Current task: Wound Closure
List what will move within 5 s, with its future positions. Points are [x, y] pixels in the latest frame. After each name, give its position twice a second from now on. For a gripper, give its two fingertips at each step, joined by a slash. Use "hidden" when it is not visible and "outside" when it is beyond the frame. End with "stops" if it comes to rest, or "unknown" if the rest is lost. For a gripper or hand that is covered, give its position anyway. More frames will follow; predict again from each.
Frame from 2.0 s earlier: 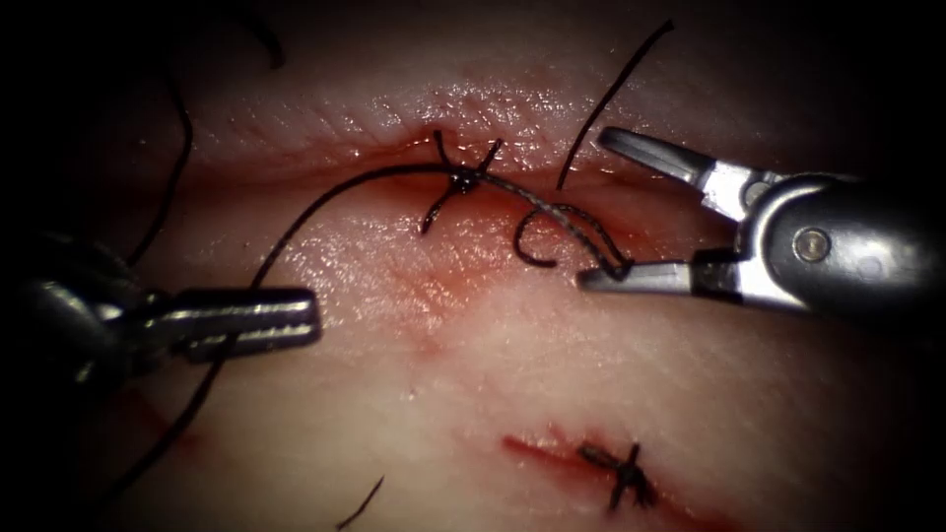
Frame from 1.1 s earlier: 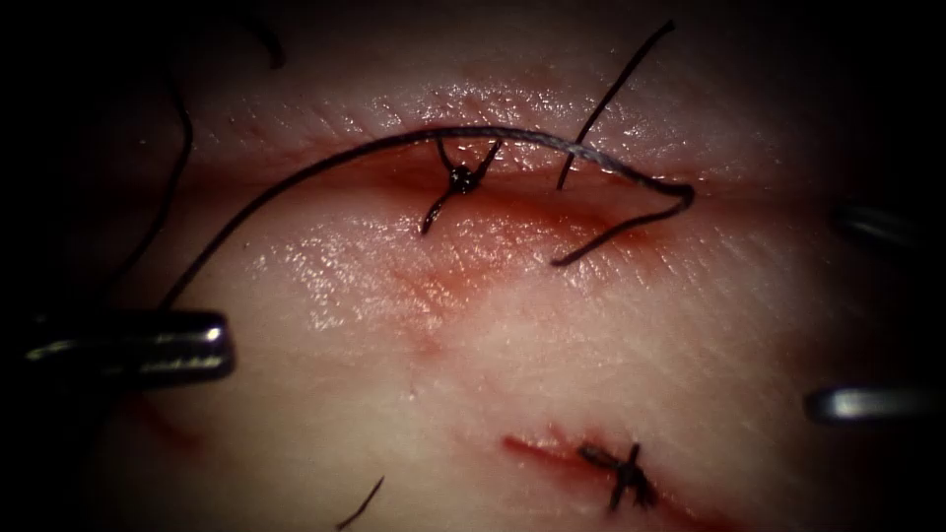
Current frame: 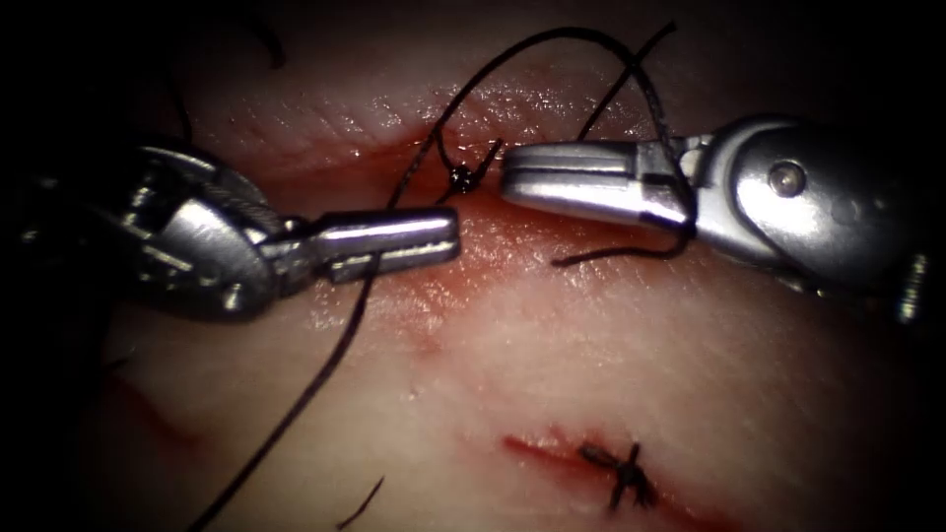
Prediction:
black suture thread: [399, 263] [452, 304] [415, 273] [392, 235] [393, 200] [375, 218] [371, 272] [393, 315] [408, 322] [414, 313] [411, 304]
curved suture needle: [245, 30] [245, 30] hidden hidden [245, 30] [240, 44] hidden [214, 68] hidden hidden hidden
left gripper: [457, 220]/[458, 248] [538, 294]/[538, 322] [542, 191]/[542, 223] [558, 79]/[558, 110] [580, 14]/[579, 38] [550, 59]/[548, 82] [506, 167]/[504, 189] [533, 253]/[532, 273] [585, 256]/[584, 274] [627, 216]/[625, 236] [645, 184]/[644, 205]
right gripper: [504, 160]/[503, 186] [445, 121]/[442, 149] [442, 140]/[435, 222] [442, 167]/[434, 293] [440, 264]/[439, 331] [443, 245]/[443, 341] [476, 163]/[464, 308] [504, 131]/[484, 264] [543, 109]/[512, 220] [599, 84]/[553, 170] [619, 53]/[562, 123]

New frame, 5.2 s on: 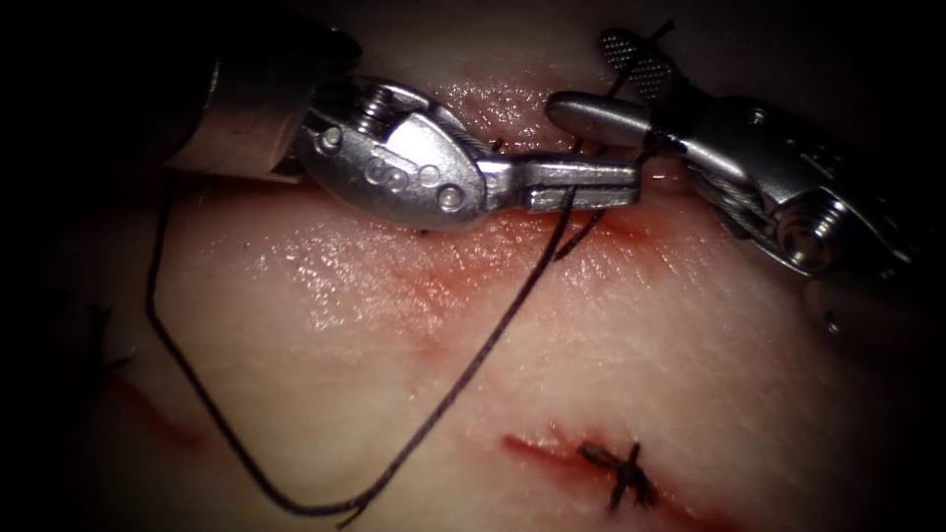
black suture thread: [405, 301] [372, 296] [367, 228] [371, 136] [378, 112] [394, 105] [403, 110] [413, 118] [420, 124] [421, 131] [423, 148]
left gripper: [639, 176]/[639, 197] [553, 155]/[553, 179] [507, 31]/[506, 55] outside outside outside outside outside outside outside outside
right gripper: [606, 37]/[547, 106] [585, 87]/[578, 102] [559, 120]/[551, 137] [541, 183]/[534, 197] [554, 198]/[547, 216] [557, 236]/[549, 256] [529, 267]/[522, 287] [512, 316]/[505, 339] [504, 349]/[498, 374] [515, 346]/[497, 405] [541, 337]/[494, 480]

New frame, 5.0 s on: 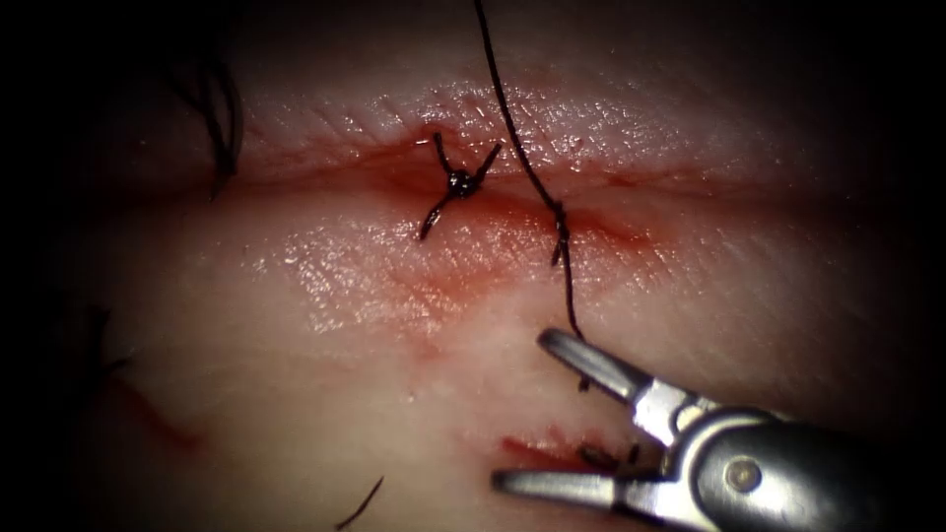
black suture thread: [423, 148] [413, 177] [408, 212] [416, 258] [396, 271] [371, 260] [383, 276] [398, 293] [391, 298] [385, 312] [401, 332]
left gripper: outside outside [452, 313]/[448, 348] [448, 360]/[435, 393] [465, 270]/[456, 294] [473, 195]/[466, 216] [520, 159]/[513, 183] [519, 166]/[512, 190] [510, 181]/[504, 205] [498, 202]/[492, 226] outside
right gripper: [541, 337]/[494, 480] [542, 271]/[519, 347] [509, 202]/[506, 223] [368, 124]/[367, 143] [359, 98]/[359, 123] [440, 186]/[450, 213] [533, 316]/[562, 351] [529, 366]/[601, 451] [527, 341]/[604, 434] [559, 347]/[573, 367] [559, 282]/[573, 303]

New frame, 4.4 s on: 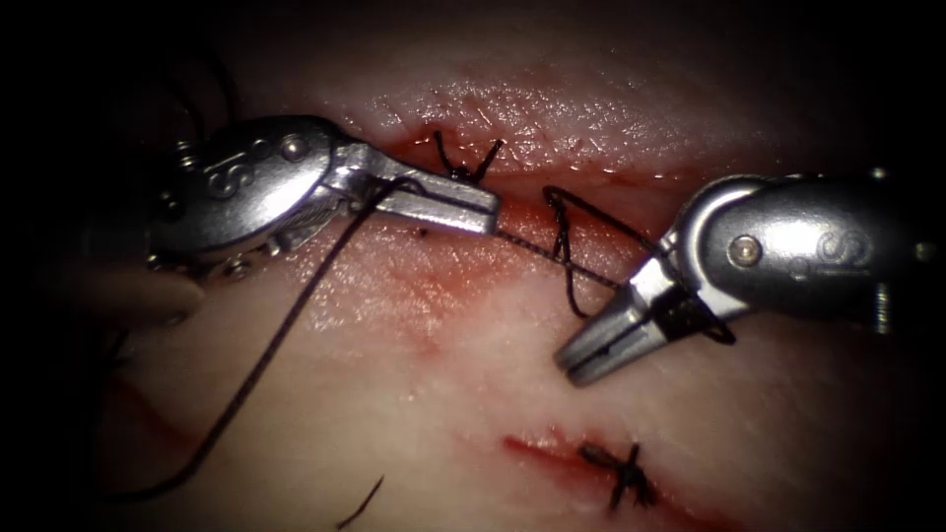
black suture thread: [381, 307] [398, 328] [414, 349] [458, 355] [506, 343] [515, 340] [521, 340] [511, 330] [479, 306] [409, 247] [367, 193]
curved suture needle: [225, 115] [225, 109] [225, 103] [163, 152] [160, 168] [165, 175] stops
left gripper: [498, 202]/[492, 226] outside outside outside outside outside outside outside outside [463, 390]/[436, 445] [352, 348]/[326, 396]
right gripper: [559, 361]/[573, 380] [559, 295]/[573, 316] [559, 229]/[572, 251] [542, 195]/[554, 210] [535, 143]/[545, 161] [533, 141]/[542, 159] [535, 140]/[544, 159] [601, 131]/[607, 148] [758, 108]/[758, 120] [681, 59]/[676, 77] [492, 30]/[489, 48]

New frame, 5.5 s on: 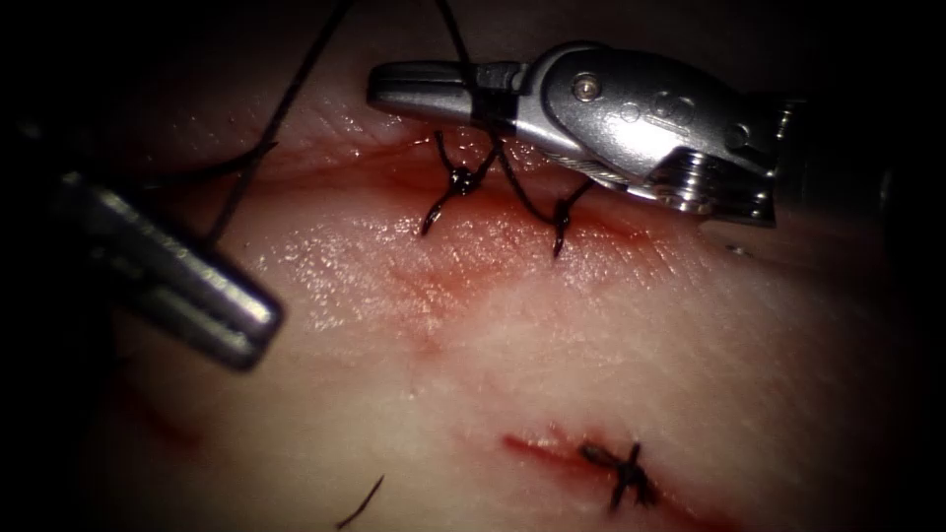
black suture thread: [346, 171] [364, 142] [390, 154] [427, 242] [446, 286] [459, 319] [473, 351] [478, 360] [484, 353] [480, 352] [453, 342]
curved suture needle: [171, 177] [171, 177] [171, 177] [179, 176] [183, 175] [187, 174] stops
left gripper: [276, 313]/[250, 359] [349, 132]/[331, 161] [402, 47]/[392, 72] [478, 111]/[469, 139] [515, 178]/[505, 206] [542, 245]/[531, 274] [570, 312]/[557, 341] [571, 320]/[557, 351] [579, 316]/[566, 345] [577, 322]/[564, 351] [539, 306]/[525, 337]
right gripper: [371, 75]/[370, 98] [365, 134]/[365, 160] [433, 140]/[433, 168] [480, 113]/[477, 141] [506, 113]/[492, 151] [527, 120]/[499, 171] [547, 127]/[506, 190] [610, 146]/[547, 201] [635, 131]/[561, 165] [599, 133]/[545, 156] [589, 144]/[572, 155]

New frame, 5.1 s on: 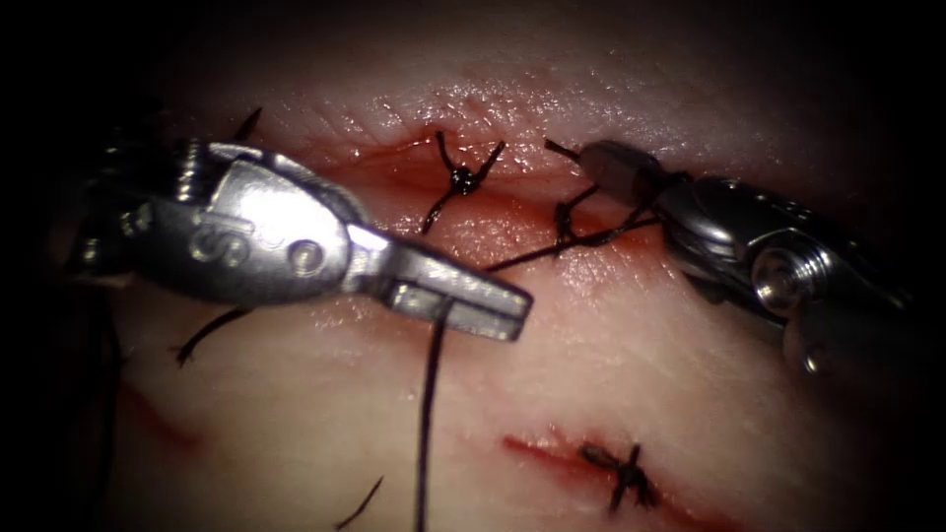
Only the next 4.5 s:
black suture thread: [446, 340] [423, 319] [455, 338] [478, 353] [481, 354] [482, 357] [465, 342] [445, 323] [396, 264] [351, 209]
left gripper: [529, 301]/[516, 332] [495, 267]/[485, 297] [520, 334]/[510, 362] [544, 380]/[534, 407] [553, 384]/[541, 410] [554, 390]/[542, 418] [539, 351]/[527, 380] [520, 301]/[508, 331] [464, 140]/[454, 165] outside
right gripper: [588, 146]/[579, 155] [604, 119]/[596, 130] [616, 103]/[561, 135] [611, 113]/[529, 163] [592, 136]/[516, 192] [572, 144]/[518, 186] [578, 135]/[546, 163] [592, 124]/[580, 138] [600, 123]/[592, 137] [601, 154]/[593, 172]

